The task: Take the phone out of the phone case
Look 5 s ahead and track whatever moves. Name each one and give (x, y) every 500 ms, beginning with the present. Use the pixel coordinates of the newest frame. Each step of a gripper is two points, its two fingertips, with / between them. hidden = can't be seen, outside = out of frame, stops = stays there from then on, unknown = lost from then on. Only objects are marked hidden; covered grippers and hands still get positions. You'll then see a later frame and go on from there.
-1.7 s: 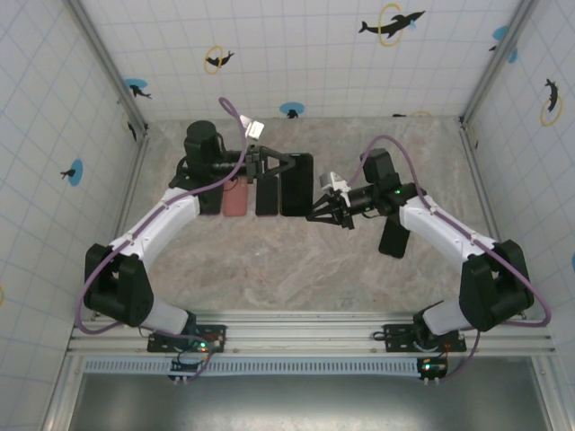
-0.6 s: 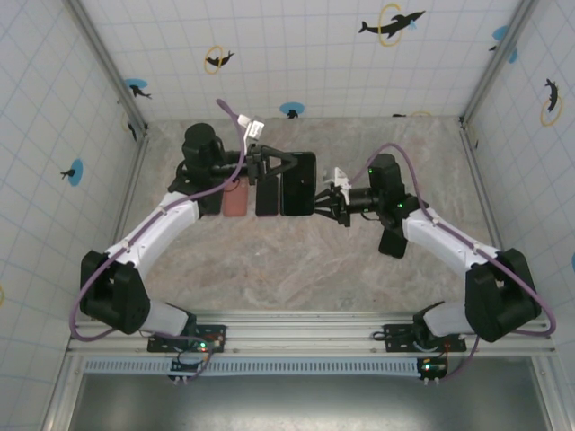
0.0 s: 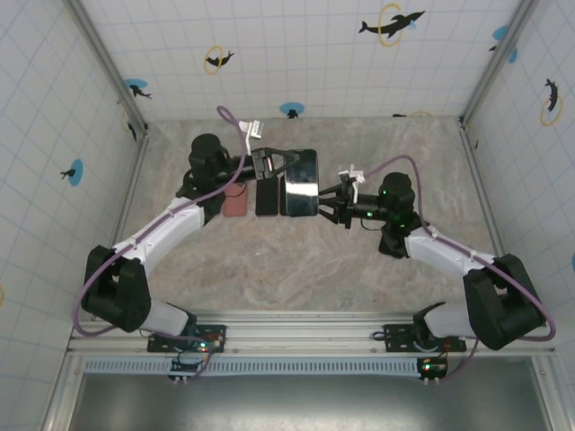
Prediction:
black smartphone: (302, 182) (303, 177) (305, 171) (312, 167) (320, 163) (327, 160) (334, 155) (339, 152) (338, 154) (338, 152) (343, 149)
black phone case: (302, 182) (303, 177) (305, 172) (312, 168) (320, 164) (327, 161) (334, 157) (339, 154) (338, 155) (338, 154) (343, 151)
robot's left gripper: (299, 158)/(299, 158) (292, 147)/(292, 145) (294, 149)/(295, 147) (296, 153)/(296, 151) (299, 159)/(300, 147) (298, 162)/(301, 146) (319, 186)/(320, 173) (333, 177)/(332, 166) (341, 171)/(340, 165) (343, 170)/(343, 168) (350, 166)/(350, 164)
robot's right gripper: (308, 205)/(310, 197) (317, 191)/(319, 191) (316, 185)/(317, 188) (319, 184)/(319, 184) (330, 178)/(330, 179) (339, 171)/(339, 171) (344, 167)/(344, 167) (346, 165)/(346, 165) (344, 166)/(344, 166) (344, 166)/(344, 166) (352, 165)/(353, 166)

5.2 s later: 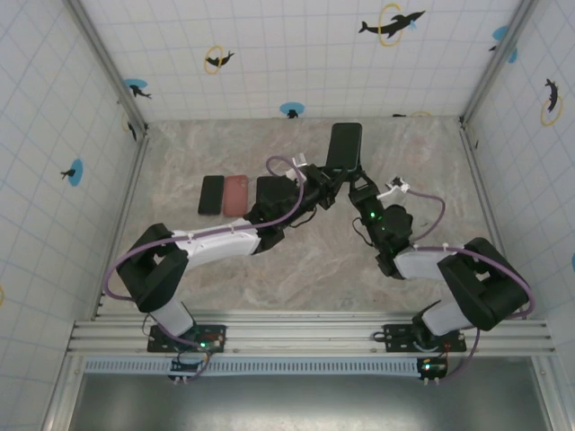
black smartphone: (343, 149) (336, 163) (326, 176) (320, 187) (321, 190) stops
black phone case: (343, 151) (358, 151) (368, 159) (363, 180) (359, 190) (359, 196) (359, 199) (355, 196) (351, 193) stops
robot's left gripper: (349, 168)/(349, 166) (347, 178)/(347, 176) (330, 190)/(330, 188) (323, 204)/(324, 202) (328, 202)/(328, 200) (333, 198)/(333, 197) (331, 209)/(332, 201) (330, 213)/(331, 200) (328, 211)/(331, 195) (324, 207)/(328, 187) (323, 207)/(327, 187)
robot's right gripper: (355, 167)/(355, 168) (364, 166)/(364, 166) (377, 173)/(378, 173) (369, 193)/(369, 193) (367, 201)/(367, 202) (368, 206)/(368, 207) (366, 209)/(367, 210) (365, 212)/(365, 212) (358, 202)/(358, 202) (353, 197)/(356, 202) (349, 197)/(358, 203)

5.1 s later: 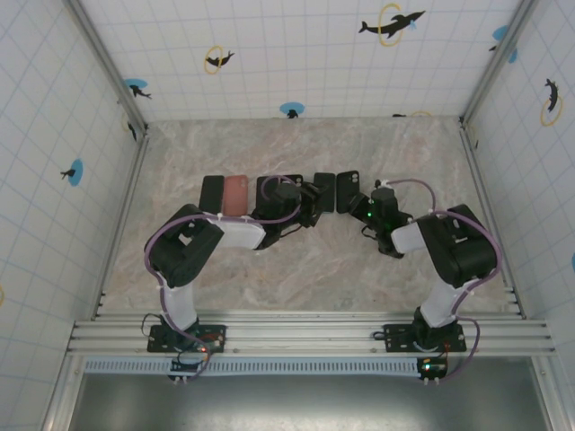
black smartphone with silver edge: (395, 237) (395, 237) (395, 237) (395, 237) (395, 237) (397, 237) (395, 235) (381, 219) (366, 211) (360, 206) (356, 203)
black phone case: (395, 237) (395, 237) (395, 237) (395, 237) (395, 237) (397, 237) (395, 235) (381, 219) (366, 211) (360, 206) (356, 203)
robot's left gripper: (323, 207)/(328, 187) (323, 205)/(329, 182) (319, 197)/(328, 174) (320, 201)/(329, 179) (318, 201)/(327, 178) (318, 201)/(326, 179) (315, 201)/(323, 179) (318, 192)/(328, 174) (336, 183)/(349, 175) (349, 187)/(356, 183) (354, 189)/(356, 189)
robot's right gripper: (347, 195)/(358, 202) (358, 190)/(378, 197) (381, 209)/(412, 217) (385, 226)/(416, 235) (385, 230)/(412, 239) (387, 229)/(410, 237) (385, 227)/(407, 234) (371, 222)/(393, 223) (354, 210)/(373, 208) (348, 205)/(367, 202) (346, 204)/(364, 200)

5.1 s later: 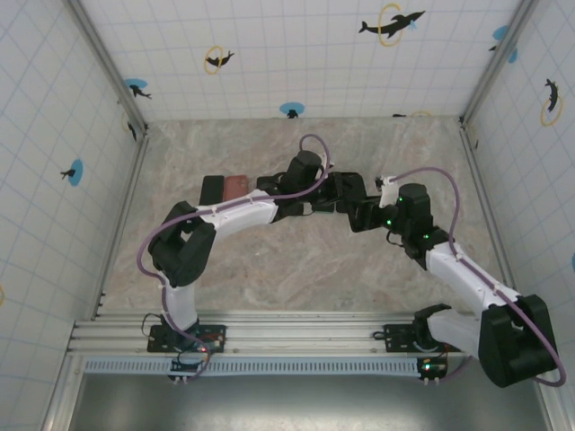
black smartphone with silver edge: (356, 203) (342, 177) (337, 158) (335, 154) (333, 151) (330, 149) (334, 156) (330, 162) (316, 168) (311, 177) (310, 181)
black phone case: (356, 203) (342, 177) (337, 158) (335, 154) (333, 151) (330, 149) (334, 156) (330, 162) (316, 168) (311, 177) (310, 181)
robot's left gripper: (354, 189)/(356, 189) (336, 164)/(338, 163) (328, 146)/(329, 144) (325, 143)/(326, 141) (324, 141)/(324, 139) (319, 137)/(318, 135) (318, 139)/(318, 137) (320, 142)/(321, 141) (315, 153)/(316, 154) (311, 162)/(311, 163) (310, 168)/(311, 169)
robot's right gripper: (344, 204)/(365, 200) (346, 197)/(367, 192) (349, 191)/(354, 191) (344, 184)/(345, 184) (342, 180)/(342, 180) (338, 175)/(338, 175) (338, 178)/(339, 177) (340, 184)/(348, 180) (332, 203)/(337, 191) (319, 218)/(319, 209) (319, 216)/(319, 212)

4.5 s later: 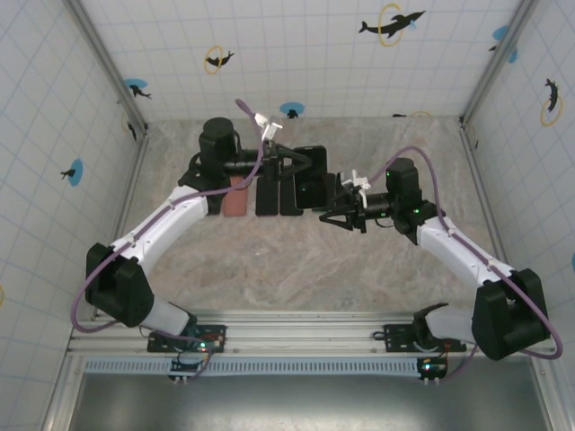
robot's right gripper: (319, 218)/(319, 209) (319, 216)/(319, 212) (318, 216)/(318, 213) (319, 212)/(319, 210) (320, 207)/(321, 200) (320, 223)/(320, 214) (319, 221)/(319, 215) (318, 218)/(318, 214) (317, 218)/(317, 214) (317, 217)/(317, 214) (319, 206)/(319, 203)

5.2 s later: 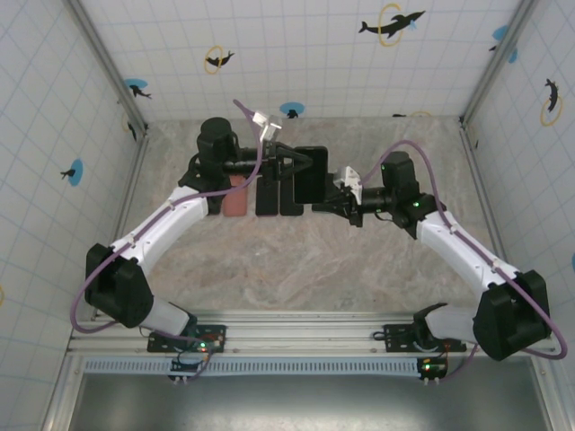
black smartphone with silver edge: (311, 175) (317, 182) (319, 177) (320, 173) (320, 168) (320, 163) (319, 158) (321, 156) (329, 148) (343, 140) (346, 139)
black phone case: (311, 175) (317, 182) (319, 177) (320, 173) (320, 168) (320, 163) (319, 159) (321, 157) (329, 149) (344, 141) (347, 140)
robot's left gripper: (313, 163)/(314, 165) (320, 169)/(320, 170) (321, 164)/(322, 165) (322, 159)/(323, 159) (312, 146)/(312, 145) (305, 141)/(305, 139) (310, 145)/(310, 143) (313, 145)/(312, 142) (315, 149)/(315, 136) (312, 159)/(313, 143) (329, 170)/(330, 157)
robot's right gripper: (318, 205)/(318, 202) (321, 195)/(322, 193) (323, 197)/(324, 192) (327, 194)/(330, 185) (335, 183)/(340, 179) (334, 179)/(334, 179) (333, 176)/(332, 178) (332, 174)/(332, 174) (338, 167)/(338, 167) (351, 158)/(351, 158) (348, 159)/(348, 160)

